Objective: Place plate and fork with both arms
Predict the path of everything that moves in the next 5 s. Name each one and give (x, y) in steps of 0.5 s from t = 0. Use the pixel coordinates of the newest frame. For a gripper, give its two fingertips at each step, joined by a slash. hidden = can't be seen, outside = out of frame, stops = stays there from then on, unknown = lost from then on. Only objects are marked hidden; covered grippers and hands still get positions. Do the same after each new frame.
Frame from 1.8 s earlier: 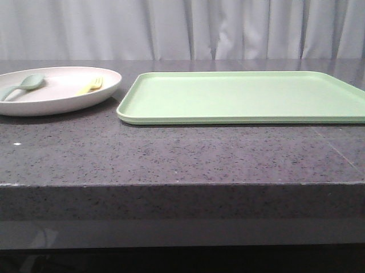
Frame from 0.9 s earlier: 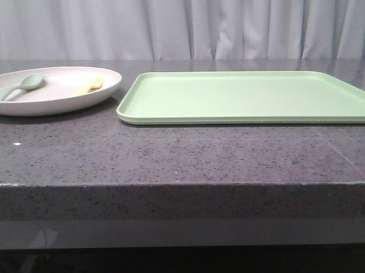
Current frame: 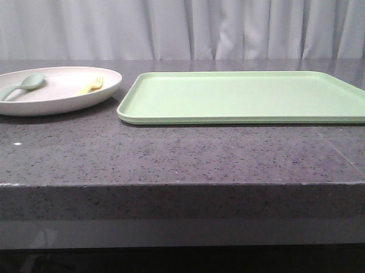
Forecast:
pale pink plate: (52, 91) (52, 91) (52, 91) (52, 91) (52, 91) (52, 91) (52, 91) (52, 91) (52, 91) (52, 91) (54, 81)
yellow fork: (88, 88) (88, 88) (88, 88) (88, 88) (88, 88) (88, 88) (88, 88) (88, 88) (88, 88) (88, 88) (90, 77)
gray-green spoon: (19, 88) (19, 88) (19, 88) (19, 88) (19, 88) (19, 88) (19, 88) (19, 88) (19, 88) (19, 88) (21, 78)

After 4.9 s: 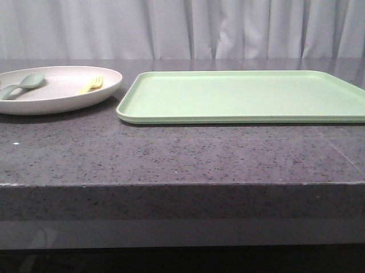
pale pink plate: (52, 90) (58, 45) (126, 24) (211, 42) (244, 83) (242, 89) stops
yellow fork: (88, 86) (97, 39) (162, 18) (242, 38) (272, 83) (270, 89) stops
gray-green spoon: (20, 86) (25, 43) (91, 23) (172, 40) (202, 81) (201, 84) stops
robot's left gripper: outside outside (53, 24)/(55, 22) (157, 52)/(159, 50) (179, 92)/(181, 91) (172, 94)/(187, 84) (123, 22)/(146, 13) outside outside stops
robot's right gripper: outside outside outside outside outside outside outside outside outside (296, 34)/(323, 35) (273, 61)/(297, 61)

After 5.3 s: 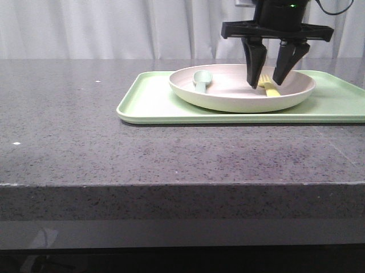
yellow fork: (270, 89) (269, 89) (269, 89) (278, 62) (326, 31) (348, 60) (342, 92) (341, 97) stops
robot's right gripper: (264, 79)/(286, 79) (268, 87)/(290, 88) (272, 87)/(281, 88) (276, 69)/(285, 70) (327, 3)/(337, 4) (357, 57)/outside (338, 94)/(351, 95) (334, 64)/(357, 66) outside outside outside

